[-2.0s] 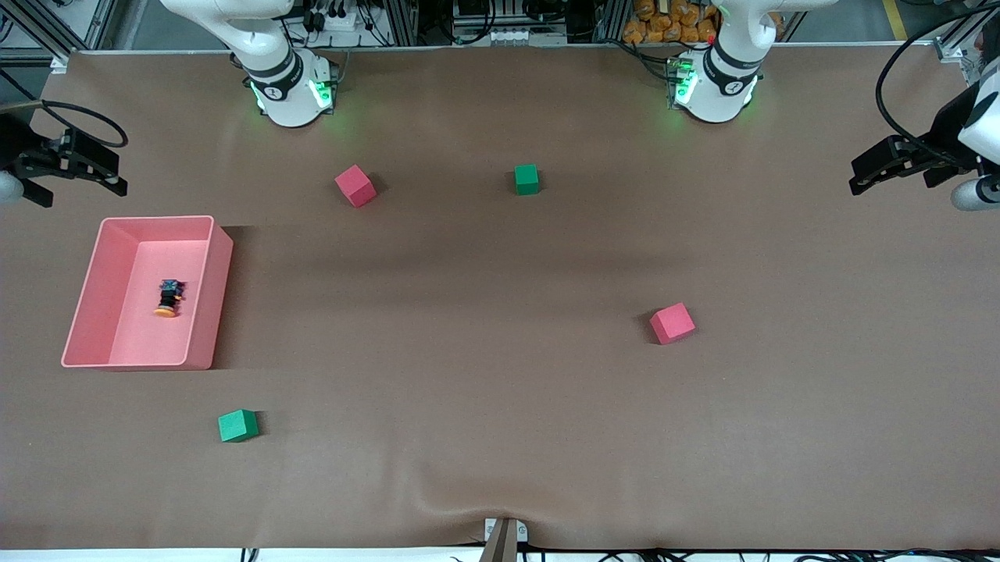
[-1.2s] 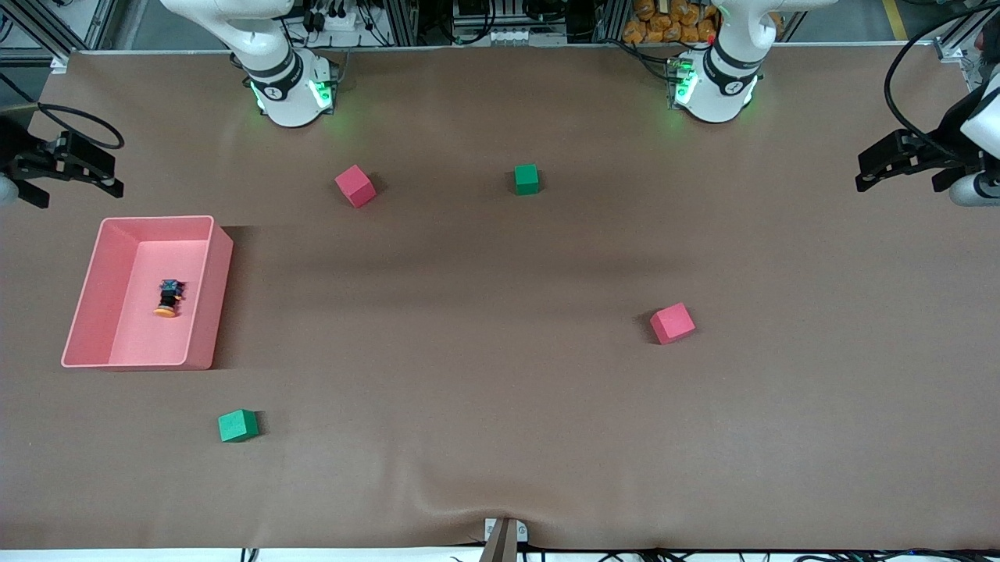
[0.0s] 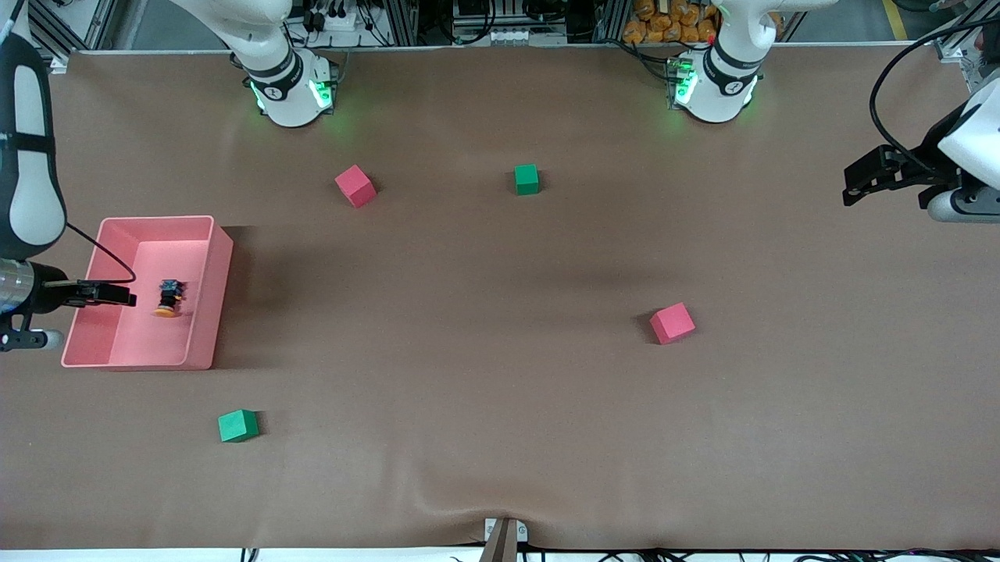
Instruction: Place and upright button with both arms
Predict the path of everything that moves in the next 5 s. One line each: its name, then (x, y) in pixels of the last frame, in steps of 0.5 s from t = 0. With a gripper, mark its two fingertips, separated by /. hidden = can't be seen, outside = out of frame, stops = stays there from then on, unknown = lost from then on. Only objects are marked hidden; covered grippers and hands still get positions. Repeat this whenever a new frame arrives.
black push button with orange cap: (169, 297) (169, 297) (169, 297) (169, 297) (166, 297) (139, 299) (156, 305) (280, 310) (448, 304) hidden hidden
robot's left gripper: (848, 201)/(919, 202) (832, 202)/(902, 205) (828, 201)/(898, 205) (832, 202)/(902, 205) stops
robot's right gripper: (84, 301)/(131, 300) (106, 302)/(147, 301) (133, 301)/(171, 299) (145, 300)/(181, 297) (160, 300)/(174, 299) (131, 302)/(146, 300) (129, 308)/(147, 306) (277, 320)/(295, 318) (461, 322)/(478, 320) (522, 292)/(538, 289) (521, 290)/(538, 287)

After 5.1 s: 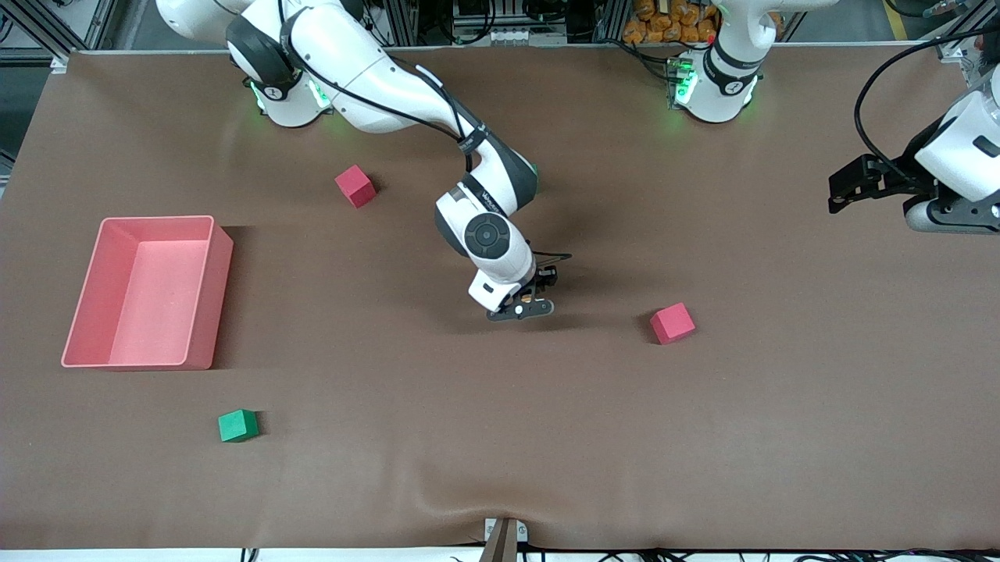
robot's left gripper: (834, 208)/(903, 211) (834, 208)/(903, 211) (834, 214)/(904, 217) (796, 233)/(859, 235) (672, 252)/(727, 260) (570, 280)/(618, 284) (528, 284)/(573, 284) (519, 285)/(561, 285) (512, 285)/(552, 285) (512, 282)/(545, 283) (512, 279)/(542, 280)
robot's right gripper: (520, 290)/(541, 287) (481, 311)/(524, 306) (318, 346)/(369, 356) (160, 304)/(222, 310) (60, 236)/(124, 247) (79, 189)/(139, 198) (50, 187)/(114, 197) (47, 184)/(111, 194) (44, 184)/(113, 184) stops

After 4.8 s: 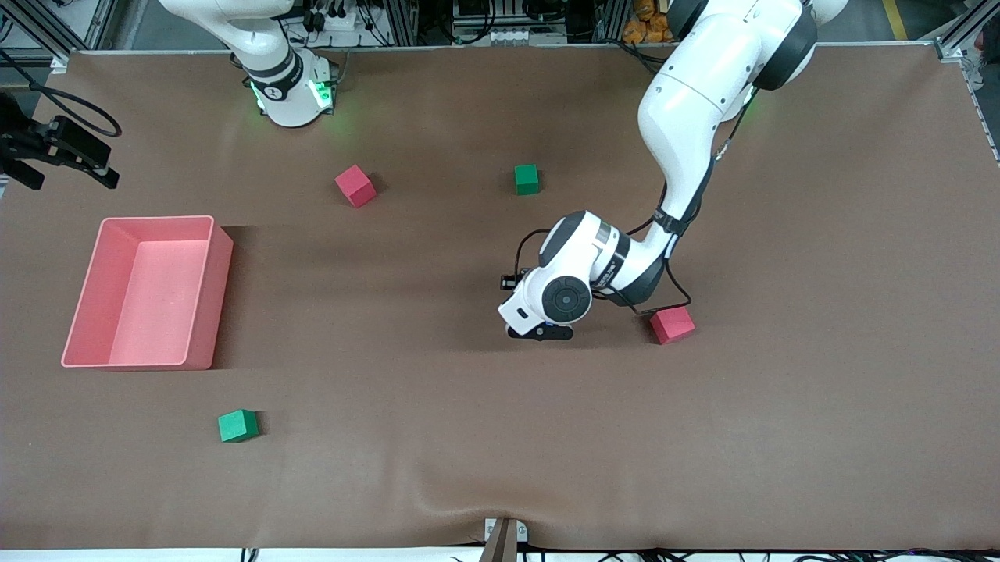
black push button with orange cap: hidden hidden hidden hidden hidden hidden (484, 325) (466, 324) (458, 323) (461, 323) (467, 325)
robot's left gripper: (512, 280)/(543, 281) (513, 278)/(541, 279) (515, 275)/(540, 277) (521, 276)/(538, 277) (520, 283)/(538, 284) (495, 295)/(514, 296) (473, 314)/(492, 313) (448, 314)/(469, 314) (447, 320)/(467, 320) (450, 325)/(469, 322) (459, 330)/(477, 328)

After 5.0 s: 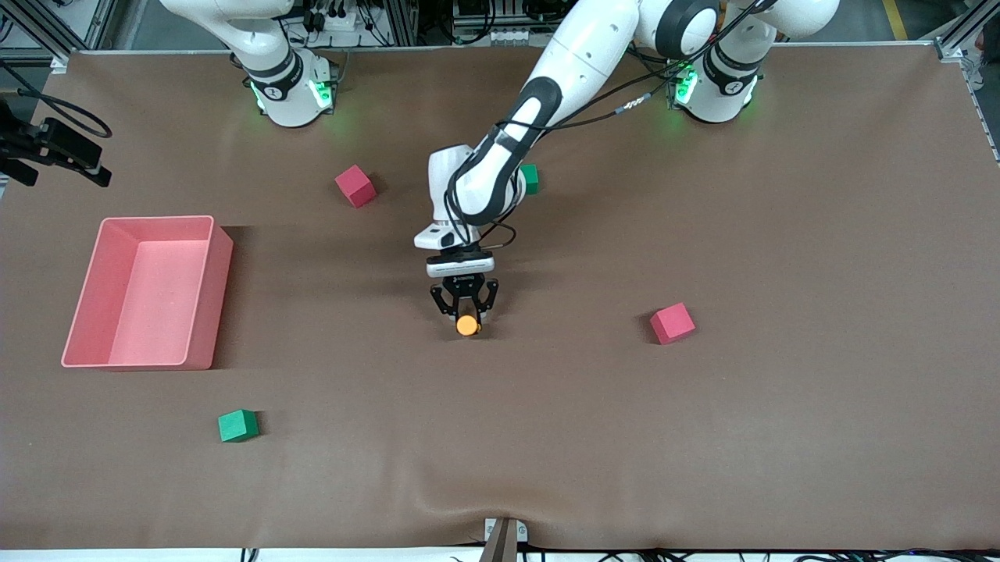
robot's left gripper: (459, 330)/(477, 328) (463, 332)/(481, 331) (459, 332)/(482, 330) (436, 301)/(475, 295) (427, 258)/(465, 248) (438, 249)/(482, 236) (535, 276)/(593, 264) (685, 302)/(747, 289) (770, 283)/(838, 276) (835, 261)/(903, 257) (835, 216)/(902, 213)

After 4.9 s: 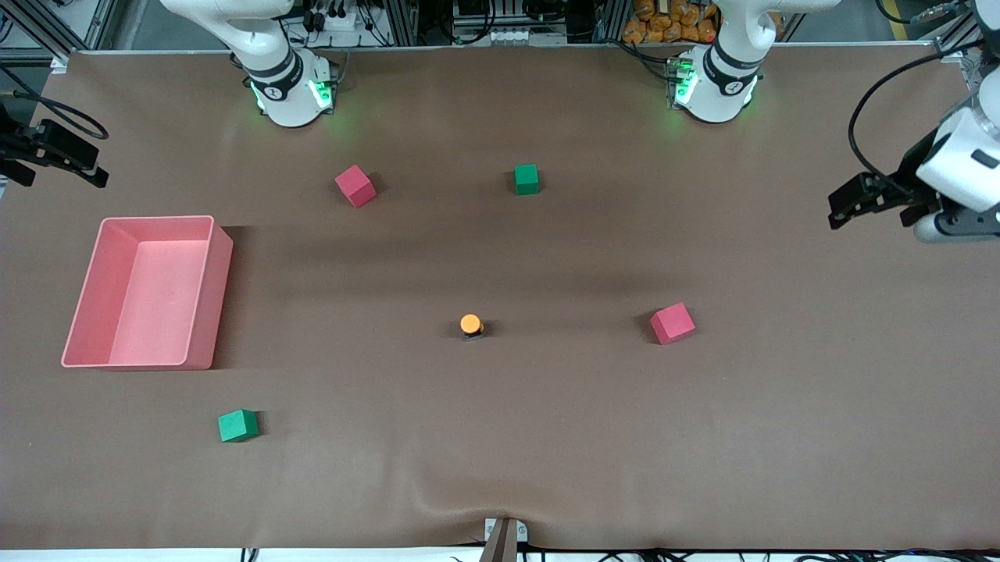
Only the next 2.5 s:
robot's left gripper: (835, 225)/(901, 221) (835, 185)/(904, 183) (830, 172)/(899, 171) stops

